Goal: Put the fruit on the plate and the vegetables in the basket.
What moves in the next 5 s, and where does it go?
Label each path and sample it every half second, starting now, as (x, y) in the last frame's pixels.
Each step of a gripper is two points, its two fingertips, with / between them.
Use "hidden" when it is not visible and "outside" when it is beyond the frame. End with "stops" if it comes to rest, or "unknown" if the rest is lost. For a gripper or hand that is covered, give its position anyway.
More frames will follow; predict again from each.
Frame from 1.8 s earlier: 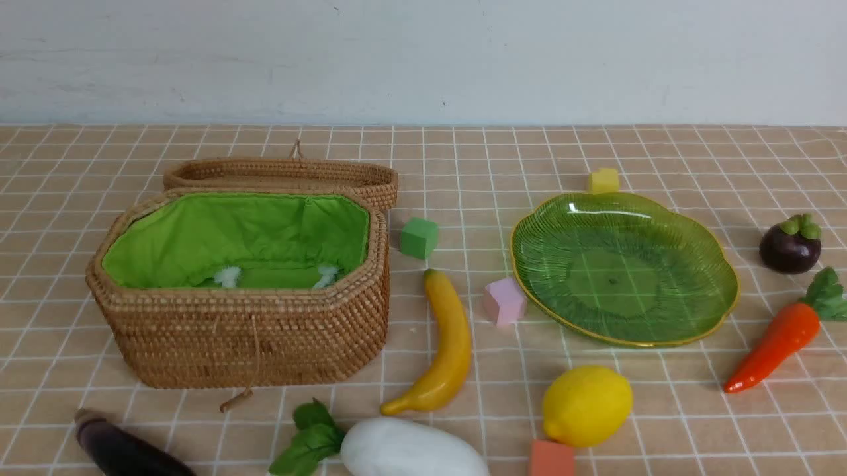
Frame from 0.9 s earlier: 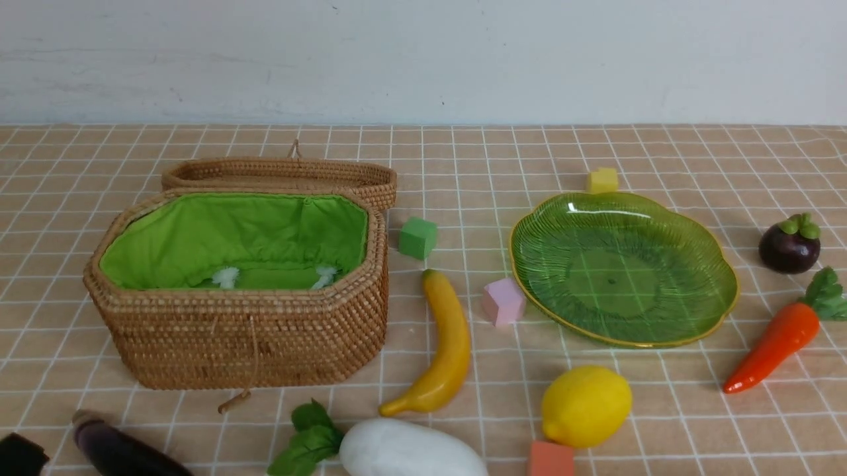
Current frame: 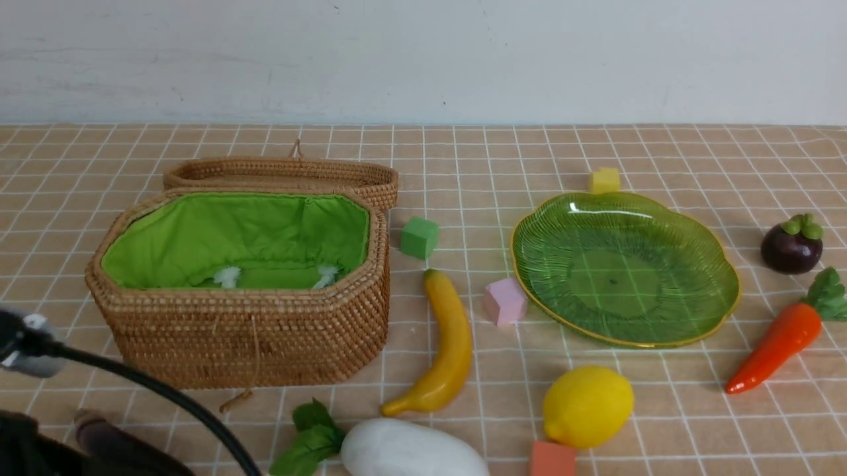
dark purple eggplant: (136, 455) (136, 455) (136, 455) hidden (168, 297) (238, 193) hidden (288, 282) stops
white radish with leaves: (394, 452) (394, 452) (394, 452) (394, 452) (394, 452) (394, 452) (394, 452) (390, 448) (398, 370) (314, 251) (259, 238)
robot's left gripper: outside outside (130, 419)/outside outside (182, 150)/(203, 202) (233, 152)/(266, 211) (422, 389)/(421, 411) (460, 425)/outside (477, 395)/(473, 452) (347, 167)/(358, 219) (361, 185)/(396, 238)

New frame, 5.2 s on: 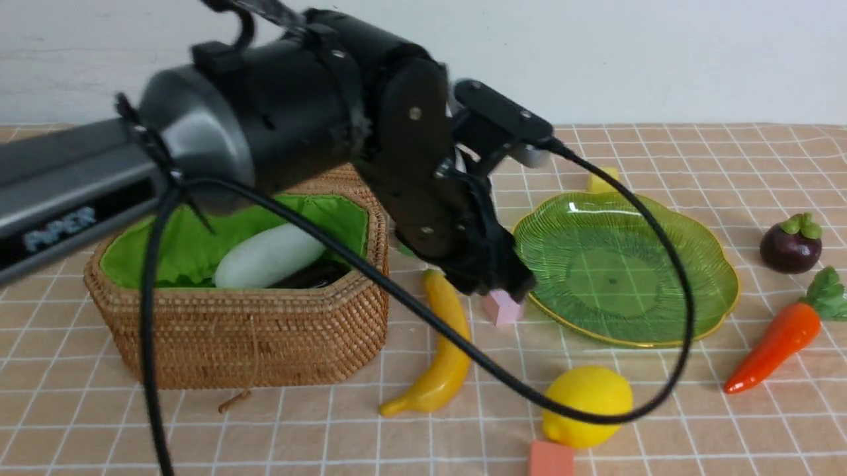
yellow banana: (443, 350) (443, 344) (530, 270) (624, 222) (643, 280) (642, 292) (642, 292) (642, 292) (642, 292) hidden (644, 295)
yellow lemon: (586, 406) (586, 406) (586, 406) (586, 406) (586, 406) (586, 406) (586, 406) (580, 396) (579, 376) (588, 337) (585, 277)
pink cube: (504, 300) (504, 300) (494, 297) (484, 295) stops
robot's left gripper: (456, 257)/(486, 281) (432, 338)/(466, 365) (474, 291)/(502, 310) (616, 234)/(643, 254) (586, 208)/(644, 247) (519, 74)/(519, 74) (226, 293)/(226, 293) (152, 436)/(152, 436) (152, 433)/(152, 433) (166, 336)/(166, 336) (167, 317)/(167, 317)
robot's right gripper: outside outside outside outside outside (815, 388)/outside (664, 380)/(691, 382) (564, 378)/(636, 409) (535, 384)/(596, 407) (566, 246)/(626, 256) (565, 245)/(625, 246)

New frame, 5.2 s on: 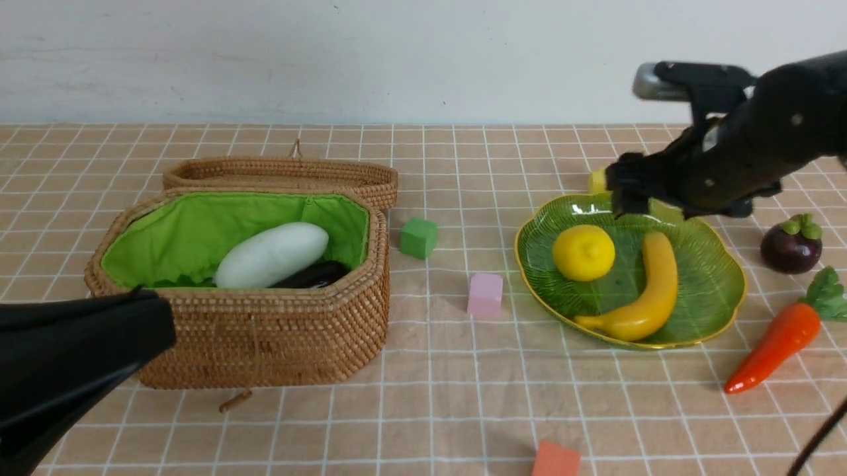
orange carrot with leaves: (789, 335) (795, 339) (728, 294) (555, 175) hidden hidden hidden hidden hidden hidden hidden
purple mangosteen: (790, 246) (790, 246) (790, 246) (790, 246) (790, 246) (790, 246) (790, 246) (790, 246) (776, 226) (715, 214) (631, 246)
robot's left gripper: (167, 317)/(167, 317) (166, 311)/(166, 311) (167, 322)/(167, 322) (103, 348)/(103, 348) (41, 323)/(41, 323) (86, 251)/(86, 251) (91, 249)/(92, 250) (92, 254)/(94, 254) (90, 265)/(91, 266) stops
robot's right gripper: (612, 209)/(675, 210) (786, 308)/(845, 332) (772, 361)/(806, 373) (531, 197)/(559, 191) (245, 223)/(270, 178) (529, 142)/(553, 122) (781, 191)/(838, 202) (766, 237)/(828, 248) (761, 252)/(813, 260) (649, 234)/(697, 242) (630, 230)/(685, 238)

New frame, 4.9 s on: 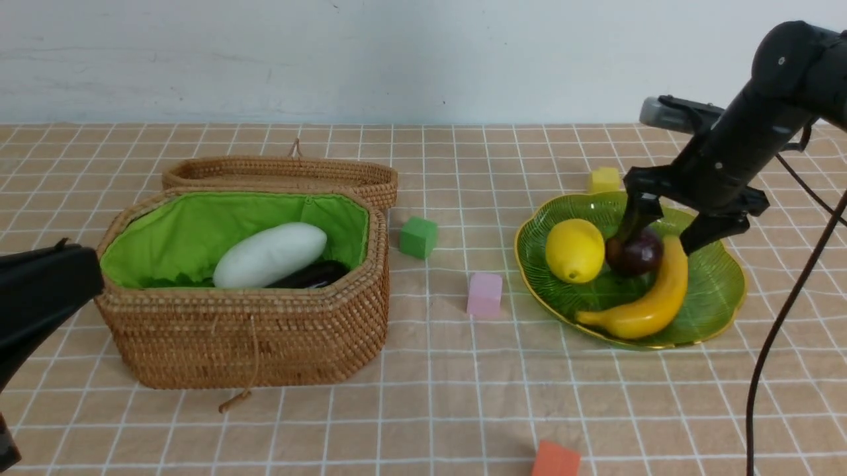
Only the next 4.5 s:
purple mangosteen: (634, 250) (621, 231) (615, 229) stops
robot's left gripper: (90, 265)/(91, 265) (12, 318)/(12, 318) (55, 452)/(55, 452) (68, 463)/(68, 463) (68, 464)/(68, 464) (67, 464)/(68, 465) (66, 463)/(69, 466) (19, 446)/(19, 446) outside outside
robot's right gripper: (623, 236)/(679, 244) (751, 190)/(768, 191) outside outside outside outside stops

